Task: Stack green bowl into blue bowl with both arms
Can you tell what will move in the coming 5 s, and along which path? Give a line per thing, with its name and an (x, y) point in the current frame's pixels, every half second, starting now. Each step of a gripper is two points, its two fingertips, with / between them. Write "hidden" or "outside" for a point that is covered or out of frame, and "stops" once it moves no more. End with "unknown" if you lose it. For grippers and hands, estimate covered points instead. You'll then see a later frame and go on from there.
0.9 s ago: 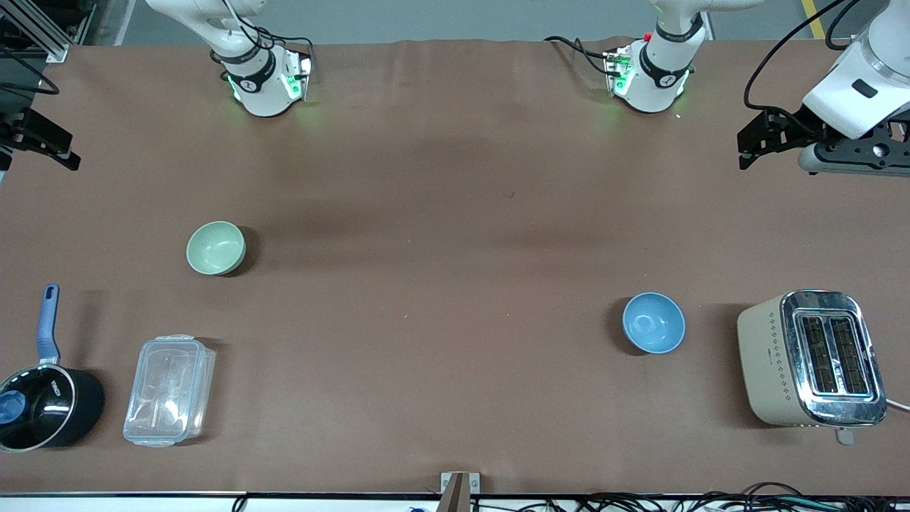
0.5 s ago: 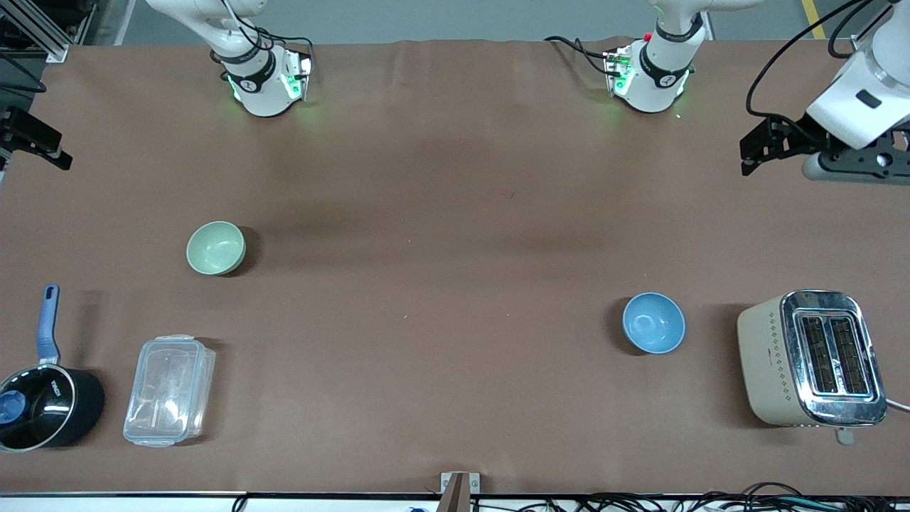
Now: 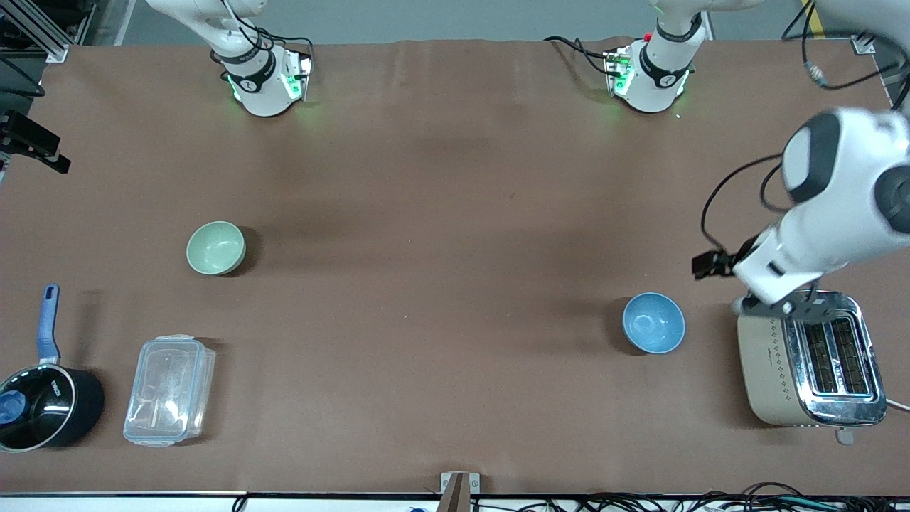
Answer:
green bowl: (216, 247) (216, 247) (216, 247) (216, 247) (216, 247) (220, 249) (222, 251) (302, 248) (364, 248) (409, 251) (454, 255)
blue bowl: (653, 323) (653, 323) (653, 323) (635, 324) (541, 294) (461, 267) (448, 264) stops
robot's left gripper: (697, 277)/(747, 282) (666, 323)/(707, 326) (668, 324)/(695, 325) (670, 330)/(672, 330) (571, 301)/(573, 301) (478, 266)/(480, 266) (462, 271)/(479, 273) (568, 291)/(618, 288) (727, 244)/(788, 246) (783, 203)/(852, 208) (788, 158)/(858, 161)
robot's right gripper: (4, 170)/(67, 169) (31, 195)/(88, 196) (130, 242)/(172, 243) (157, 248)/(194, 250) (178, 247)/(208, 249) (195, 249)/(198, 249) (191, 253)/(193, 253) (257, 246)/(260, 246) (374, 239)/(376, 240) (424, 236)/(426, 237) (426, 245)/(428, 246)

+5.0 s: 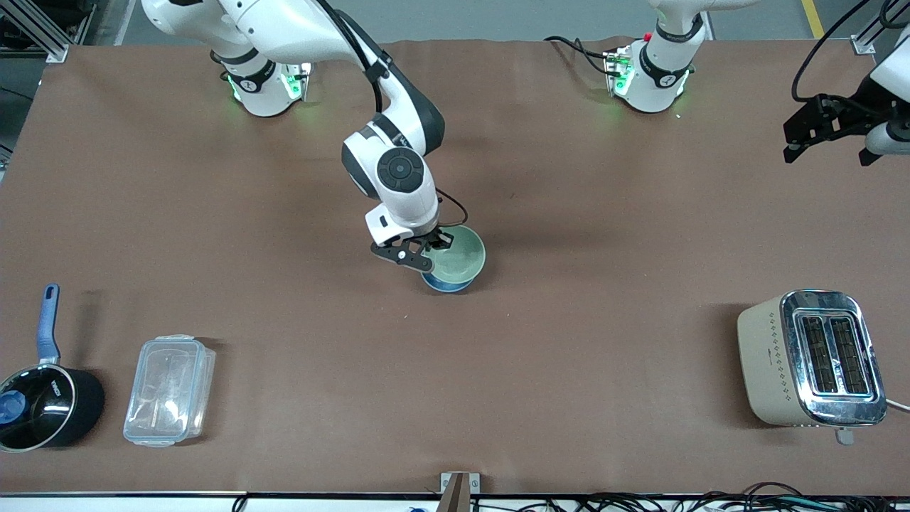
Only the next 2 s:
robot's right gripper: (426, 245)/(428, 246) (425, 247)/(427, 248) (414, 247)/(434, 254) (333, 264)/(374, 277) (174, 232)/(225, 244)

